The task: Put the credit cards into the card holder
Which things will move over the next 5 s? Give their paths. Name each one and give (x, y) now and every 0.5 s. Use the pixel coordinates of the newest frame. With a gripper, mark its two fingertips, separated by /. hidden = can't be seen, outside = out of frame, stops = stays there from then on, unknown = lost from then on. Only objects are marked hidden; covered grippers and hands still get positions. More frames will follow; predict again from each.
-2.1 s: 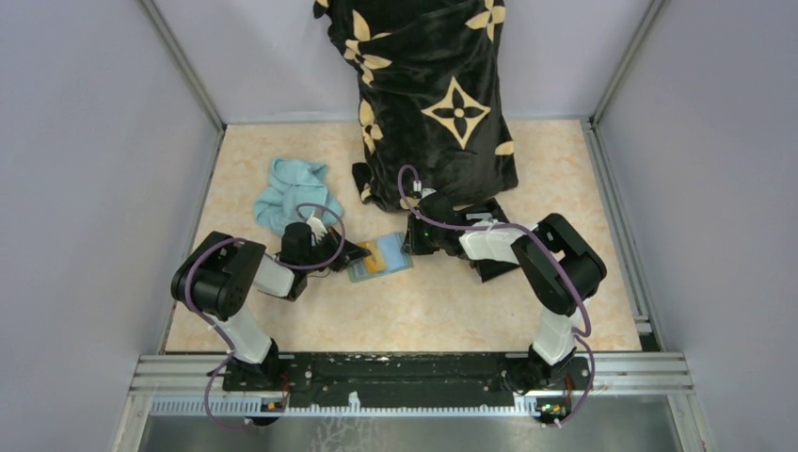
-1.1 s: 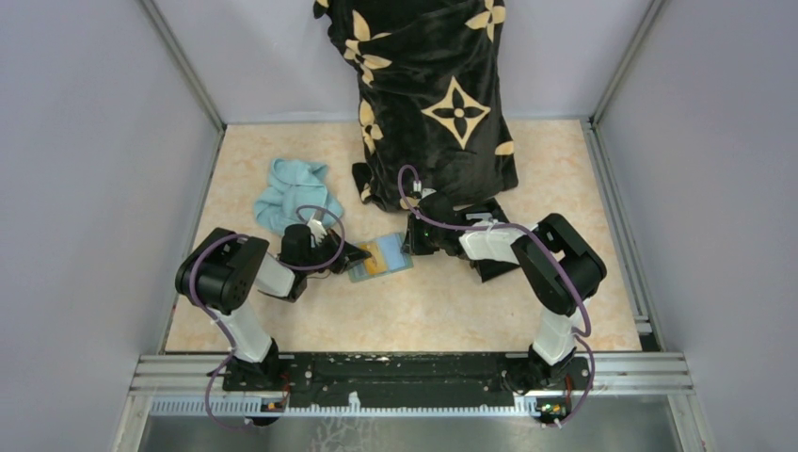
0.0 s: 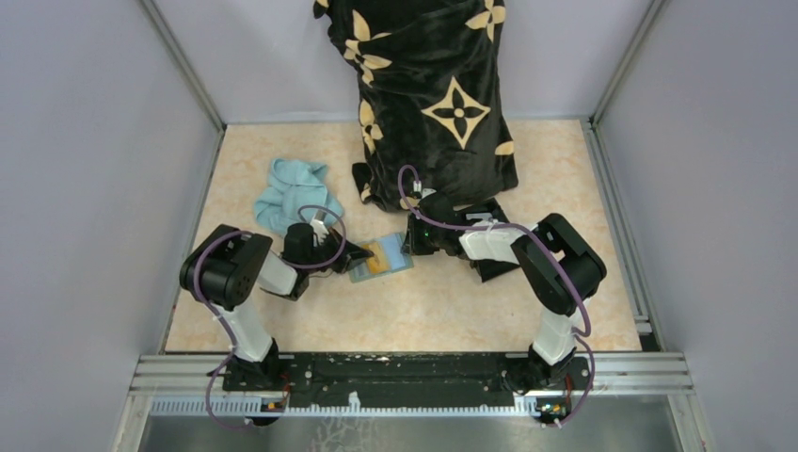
light blue card holder: (380, 257) (380, 257) (380, 256) (380, 256) (379, 257) (367, 262) (362, 267) stops
gold credit card: (375, 257) (378, 257) (378, 256) (379, 256) (380, 256) (367, 262) (363, 266) stops
robot's left gripper: (373, 253)/(373, 253) (376, 254)/(377, 252) (376, 252)/(386, 244) (375, 251)/(392, 244) (374, 253)/(397, 246) (362, 258)/(387, 251) (358, 262)/(384, 255) (359, 263)/(381, 255) (359, 263)/(382, 252) (353, 263)/(379, 249) (344, 271)/(371, 256)
robot's right gripper: (402, 249)/(405, 249) (402, 249)/(405, 249) (402, 249)/(405, 249) (402, 249)/(405, 249) (402, 249)/(405, 249) (401, 250)/(404, 250) (395, 253)/(397, 253) (384, 259)/(387, 259) (381, 265)/(384, 265) (379, 262)/(380, 262) (377, 260)/(379, 260)

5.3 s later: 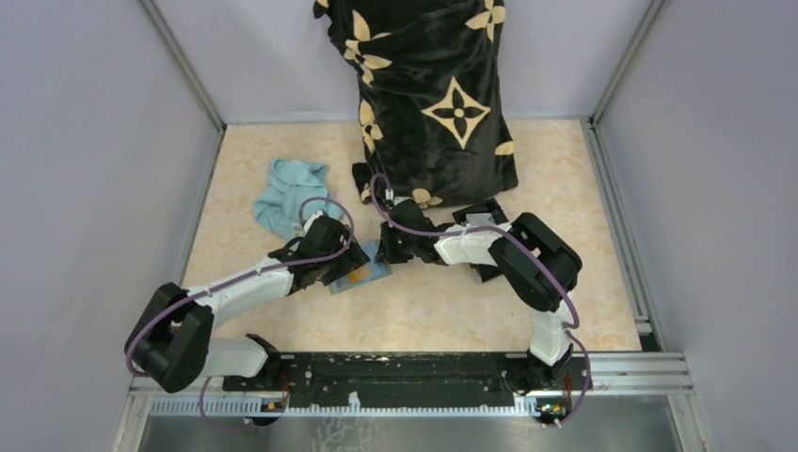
gold credit card: (357, 267) (356, 266) (355, 266) (355, 266) (357, 265) (363, 263) (365, 262) (372, 261) stops
robot's left gripper: (344, 271)/(368, 258) (349, 266)/(369, 255) (345, 248)/(349, 246) (341, 271)/(341, 271) (346, 270)/(346, 270) (353, 266)/(353, 266) (355, 266)/(355, 266) (351, 261)/(352, 260) (344, 257)/(361, 250) (350, 252)/(377, 245) (356, 243)/(384, 237)
robot's right gripper: (377, 260)/(379, 260) (377, 260)/(379, 260) (377, 260)/(379, 260) (377, 260)/(379, 260) (377, 260)/(379, 260) (376, 260)/(378, 260) (376, 260)/(379, 260) (383, 258)/(394, 255) (409, 213)/(416, 211) (436, 210)/(471, 209) (461, 211)/(486, 210)

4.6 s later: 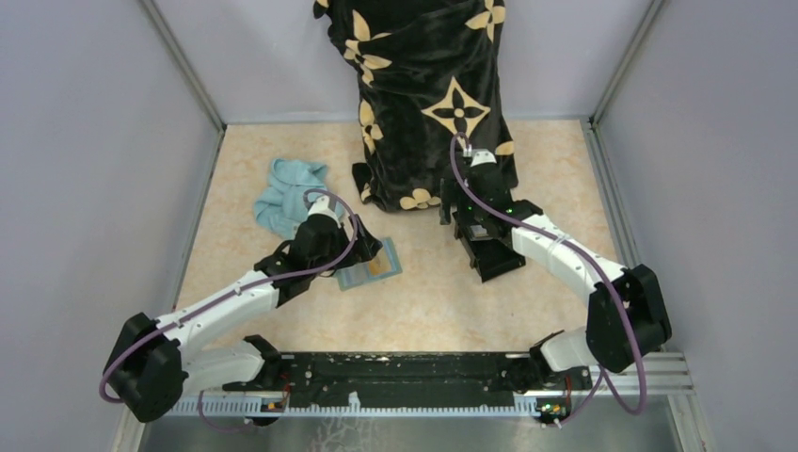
white card with black stripe: (480, 224) (480, 224) (480, 224) (478, 226) (473, 228) (467, 230) stops
black card box: (489, 241) (489, 241) (489, 241) (486, 241) (481, 242) (475, 244) stops
robot's left gripper: (352, 250)/(379, 243) (359, 241)/(386, 234) (360, 237)/(388, 230) (360, 237)/(388, 231) (361, 236)/(389, 230) (363, 234)/(390, 228) (386, 248)/(404, 245) (416, 255)/(431, 255) (428, 256)/(442, 256) stops
robot's right gripper: (443, 211)/(475, 209) (465, 213)/(490, 213) (469, 221)/(493, 222) (466, 222)/(489, 224) (461, 221)/(477, 222) (454, 224)/(468, 225) (454, 223)/(462, 224) (451, 224)/(463, 225) (451, 225)/(468, 226) (450, 223)/(462, 223) (449, 222)/(459, 222)

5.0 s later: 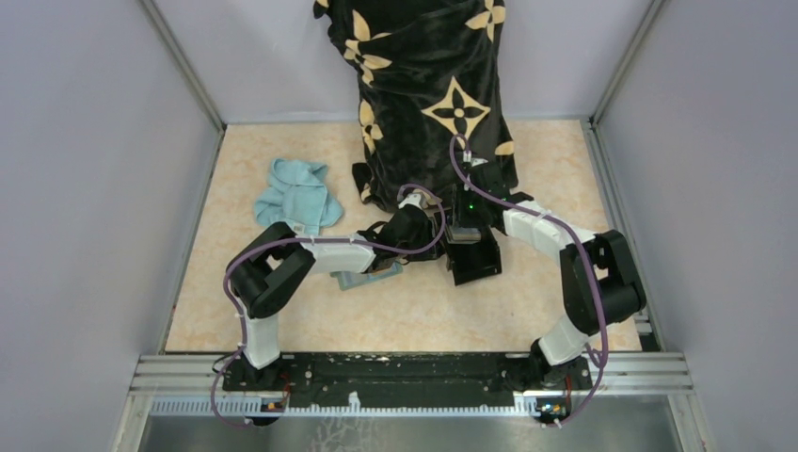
white card with black stripe: (464, 231) (464, 231) (466, 231) (470, 232) (473, 234) (477, 235) (486, 236) (495, 237) stops
black card box: (471, 245) (472, 245) (473, 245) (476, 247) (478, 248) (481, 248) (487, 249) (494, 250) stops
robot's right gripper: (449, 222)/(459, 222) (450, 222)/(459, 222) (453, 223)/(462, 223) (458, 225)/(466, 225) (463, 227)/(471, 227) (468, 226)/(476, 226) (479, 225)/(486, 225) (493, 227)/(500, 227) (504, 227)/(510, 227) (510, 231)/(514, 231) (513, 229)/(514, 229)

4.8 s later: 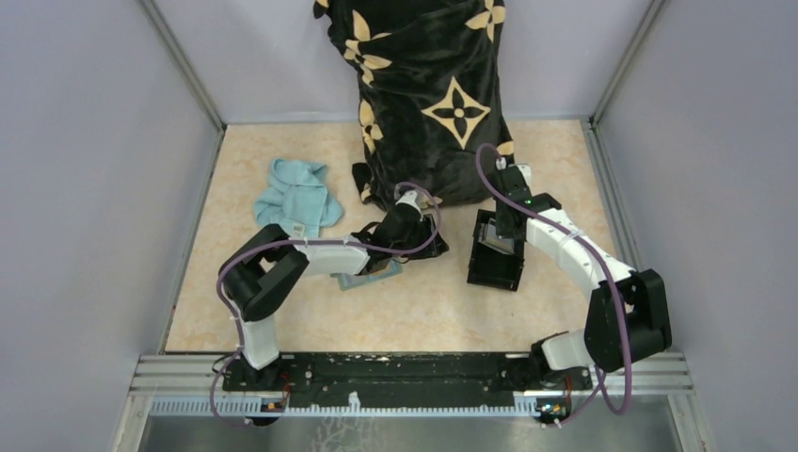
white card with black stripe: (499, 236) (500, 235) (456, 244) (426, 262) (416, 269) (405, 266) (392, 261) (384, 252) (379, 244) stops
robot's left gripper: (433, 247)/(447, 245) (416, 229)/(433, 229) (397, 234)/(417, 246) (398, 240)/(411, 257) (402, 259)/(408, 272) (405, 274)/(405, 274) (393, 266)/(393, 266) (385, 249)/(385, 249) stops
robot's right gripper: (513, 231)/(514, 231) (500, 207)/(500, 207) (459, 228)/(459, 228) (430, 255)/(430, 255) (419, 263)/(419, 262) (414, 261)/(414, 261) (417, 247)/(425, 244) (406, 252)/(414, 251) (395, 243)/(401, 243) (390, 247)/(395, 247) (388, 247)/(388, 247)

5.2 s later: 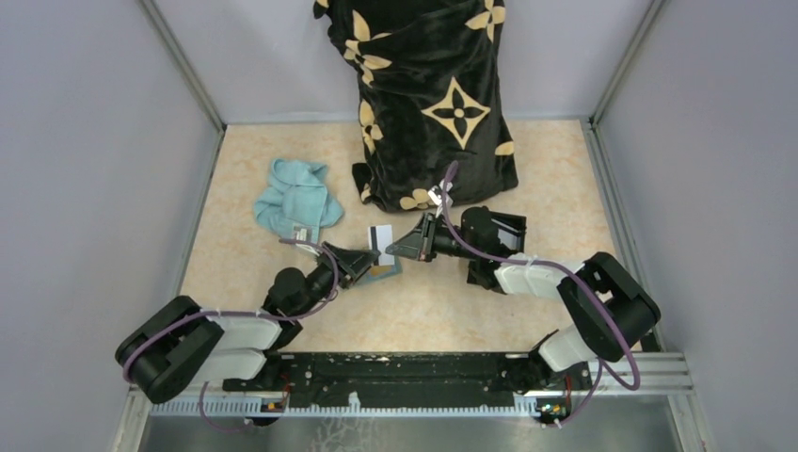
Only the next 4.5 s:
white card with black stripe: (382, 245) (379, 250) (377, 255) (372, 258) (370, 260) (368, 261) (368, 261) (371, 261) stops
robot's left gripper: (376, 256)/(378, 250) (347, 260)/(351, 253) (343, 273)/(346, 269) (339, 278)/(343, 274) (339, 279)/(342, 276) (339, 279)/(342, 275) (340, 278)/(343, 275) stops
robot's right gripper: (386, 248)/(386, 248) (379, 239)/(379, 239) (379, 257)/(379, 257) stops

